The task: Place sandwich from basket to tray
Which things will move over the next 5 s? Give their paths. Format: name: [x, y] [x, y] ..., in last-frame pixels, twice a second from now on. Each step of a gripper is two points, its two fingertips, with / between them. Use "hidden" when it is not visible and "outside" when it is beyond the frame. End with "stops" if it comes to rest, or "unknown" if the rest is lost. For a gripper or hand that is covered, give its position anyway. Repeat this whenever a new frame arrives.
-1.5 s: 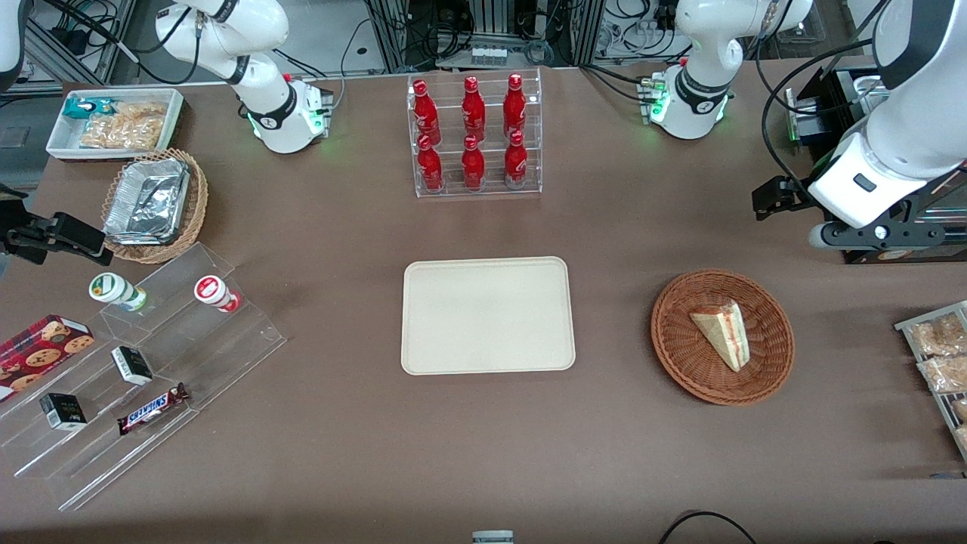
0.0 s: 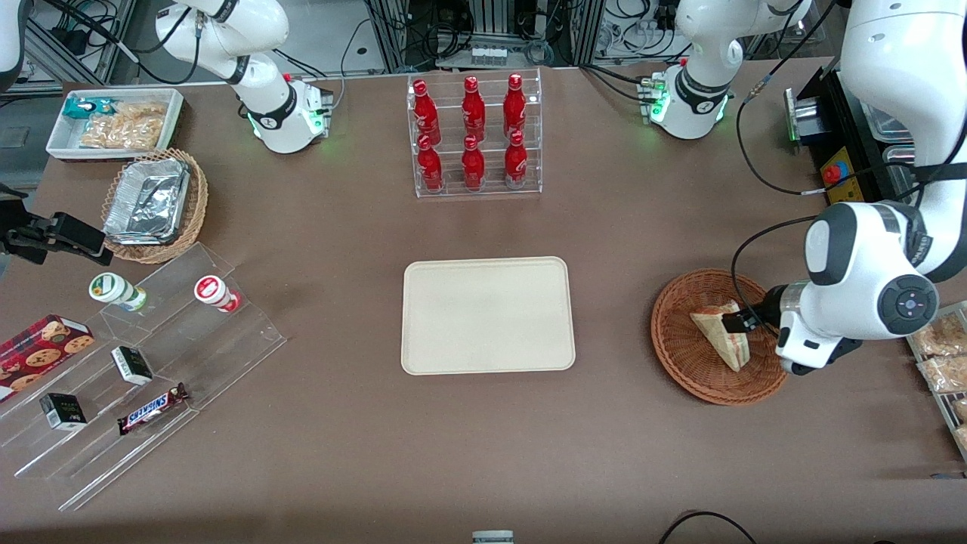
wedge sandwich: [722, 334] [722, 334] [722, 334] [714, 337] [670, 343] [595, 336] [521, 330] [496, 326] stops
gripper: [726, 319]/[765, 299] [712, 336]/[746, 313] [703, 341]/[732, 320] [709, 334]/[717, 328] [664, 333]/[670, 331] [539, 295]/[548, 293] [492, 307]/[503, 305] [480, 321]/[517, 313] [534, 332]/[579, 314] [683, 291]/[738, 274] [791, 223]/[853, 205]

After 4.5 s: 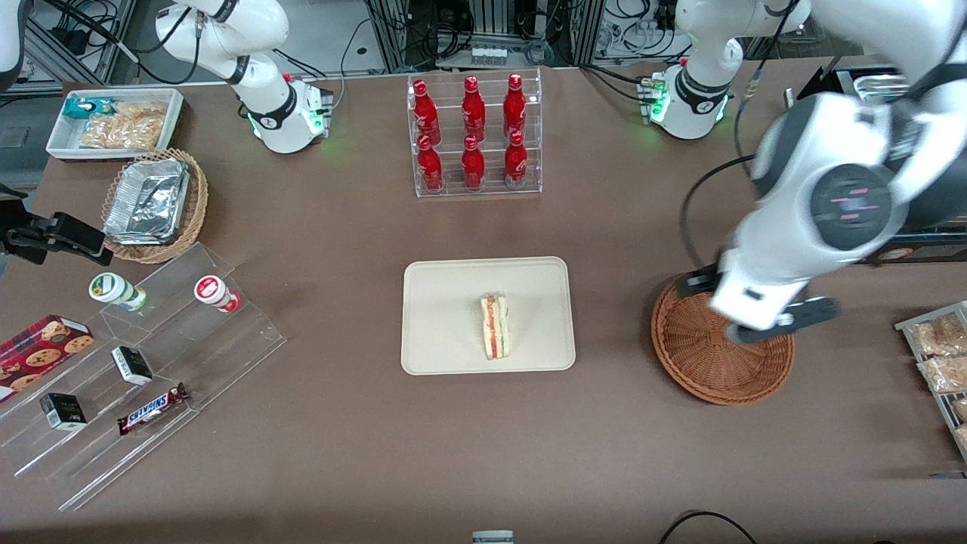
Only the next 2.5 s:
gripper: [687, 290]/[741, 273] [792, 223]/[854, 204] [775, 192]/[836, 174] [770, 197]/[830, 180] [798, 208]/[856, 196] [784, 218]/[846, 210]

